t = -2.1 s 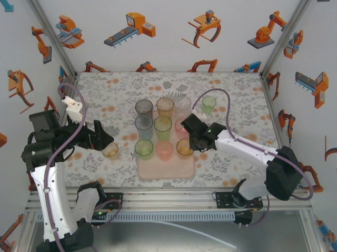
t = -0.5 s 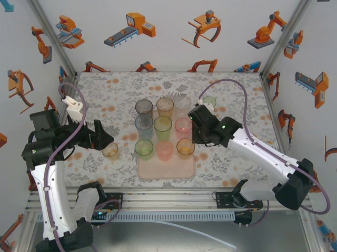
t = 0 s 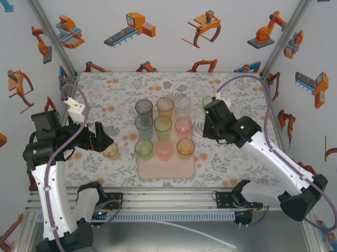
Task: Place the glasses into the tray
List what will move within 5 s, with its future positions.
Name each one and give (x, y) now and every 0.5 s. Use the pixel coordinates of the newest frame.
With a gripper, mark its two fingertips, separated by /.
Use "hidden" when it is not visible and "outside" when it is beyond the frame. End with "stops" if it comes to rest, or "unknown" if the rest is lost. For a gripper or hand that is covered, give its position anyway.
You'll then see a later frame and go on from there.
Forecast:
robot's left gripper: (93, 127)/(110, 131) (96, 130)/(113, 137) (102, 126)/(119, 135) (101, 125)/(118, 135) (100, 127)/(118, 137) (104, 127)/(120, 138) stops
robot's right gripper: (207, 123)/(214, 124) (218, 121)/(226, 123) (222, 121)/(230, 124) (223, 120)/(231, 123) (224, 113)/(232, 116) (224, 106)/(231, 109) (220, 97)/(227, 99) (219, 94)/(226, 96) (218, 94)/(224, 96) (217, 96)/(222, 98) (218, 97)/(221, 98)

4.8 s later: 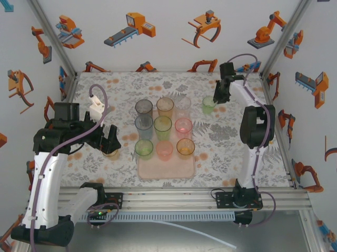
small green glass: (209, 104) (210, 104) (212, 102) (215, 105) (218, 116) (221, 128) (214, 140) (206, 149) (196, 157) (193, 163) (191, 165)
robot's left gripper: (105, 127)/(121, 137) (105, 127)/(121, 136) (105, 127)/(121, 137) (104, 127)/(121, 136) (107, 122)/(123, 131) (109, 119)/(124, 128) stops
robot's right gripper: (218, 96)/(221, 97) (218, 98)/(220, 99) (220, 99)/(220, 99) (226, 96)/(226, 96) (233, 108)/(233, 108) (232, 121)/(232, 121) (225, 132)/(225, 132) (215, 140)/(215, 140) (203, 148)/(203, 148) (201, 153)/(201, 153) (199, 155)/(199, 155)

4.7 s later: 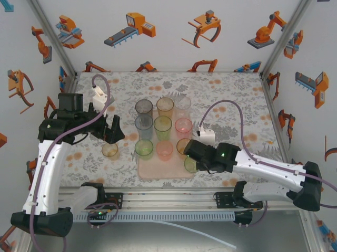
small green glass: (193, 164) (190, 165) (188, 167) stops
robot's left gripper: (109, 118)/(125, 127) (109, 118)/(124, 127) (108, 118)/(124, 127) (108, 118)/(124, 127) (108, 119)/(124, 128) (108, 119)/(124, 128) (108, 118)/(124, 128) (108, 119)/(123, 128) (101, 125)/(118, 134) (89, 131)/(108, 135) (92, 133)/(109, 136)
robot's right gripper: (202, 154)/(202, 154) (197, 155)/(197, 155) (196, 157)/(196, 157) (195, 158)/(195, 158) (194, 158)/(196, 158) (192, 158)/(197, 158) (191, 156)/(197, 156) (193, 155)/(199, 155) (194, 149)/(200, 149) (204, 144)/(210, 144) (212, 142)/(218, 142)

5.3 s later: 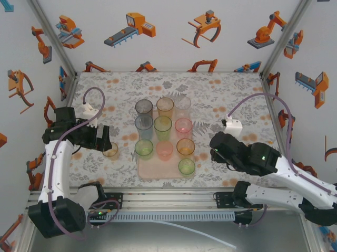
robot's left gripper: (94, 134)/(111, 138) (96, 135)/(113, 140) (96, 138)/(112, 142) (95, 138)/(110, 141) (96, 139)/(109, 141) (96, 140)/(108, 142) (99, 140)/(108, 143) (102, 141)/(110, 143) (104, 141)/(110, 143) stops

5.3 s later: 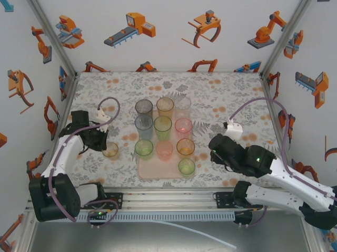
small amber glass: (111, 151) (110, 150) (108, 145) (109, 143) (111, 143) (117, 145) (128, 149) (142, 157) (154, 161) (161, 164) (165, 167)
robot's left gripper: (106, 140)/(108, 141) (106, 139)/(107, 140) (103, 135)/(104, 135) (102, 131)/(104, 131) (107, 130)/(109, 131) (112, 130)/(114, 131) (128, 134)/(130, 136) (147, 141)/(148, 144) (160, 146)/(161, 149) (169, 154)/(169, 156) (171, 155)/(172, 157)
robot's right gripper: (215, 144)/(221, 145) (215, 144)/(221, 145) (215, 144)/(221, 145) (215, 144)/(221, 145) (215, 143)/(221, 144) (214, 142)/(220, 143) (217, 142)/(223, 144) (226, 144)/(231, 146) (233, 149)/(238, 151) (234, 150)/(238, 152) (235, 151)/(240, 154)

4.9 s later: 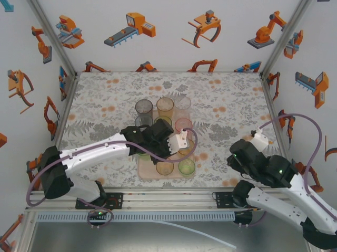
robot's left gripper: (171, 155)/(172, 157) (171, 155)/(172, 157) (169, 156)/(170, 157) (169, 155)/(170, 156) (170, 156)/(171, 157) (170, 156)/(171, 159) (169, 155)/(171, 160) (167, 155)/(170, 162) (166, 155)/(169, 162) (164, 156)/(167, 163) (159, 151)/(163, 160)

